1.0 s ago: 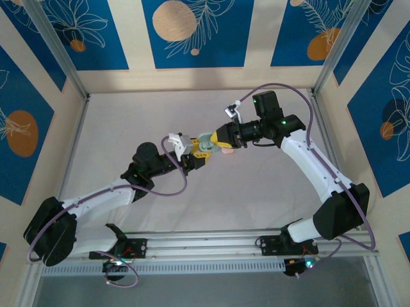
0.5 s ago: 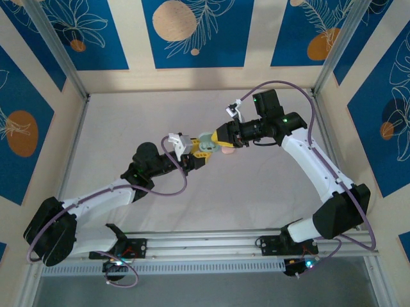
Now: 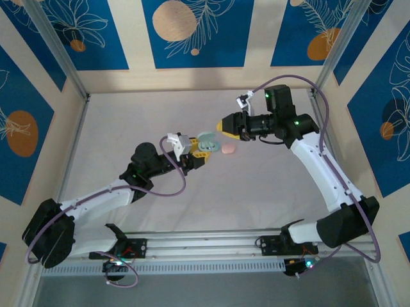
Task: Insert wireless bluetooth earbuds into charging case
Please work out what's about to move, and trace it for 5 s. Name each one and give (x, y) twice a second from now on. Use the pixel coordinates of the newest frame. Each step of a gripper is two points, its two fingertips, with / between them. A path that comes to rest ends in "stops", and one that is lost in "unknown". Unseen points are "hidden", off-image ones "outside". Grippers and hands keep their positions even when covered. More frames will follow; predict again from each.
mint green earbud case: (206, 142) (206, 143) (206, 143) (206, 142) (209, 146) (213, 158) (210, 168) stops
robot's left gripper: (206, 144)/(210, 151) (206, 143)/(210, 151) (206, 140)/(210, 148) (206, 138)/(211, 147) (204, 138)/(213, 154) (184, 134)/(199, 150) (177, 135)/(195, 149) (173, 136)/(193, 149) (121, 137)/(147, 137) (114, 155)/(137, 154) (116, 148)/(138, 147)
robot's right gripper: (219, 124)/(225, 127) (207, 126)/(215, 130) (207, 137)/(212, 143) (207, 137)/(209, 141) (211, 136)/(213, 139) (217, 148)/(220, 151) (212, 166)/(215, 169) (220, 161)/(231, 168) (271, 145)/(288, 149) (264, 145)/(279, 145) (262, 142)/(283, 143)

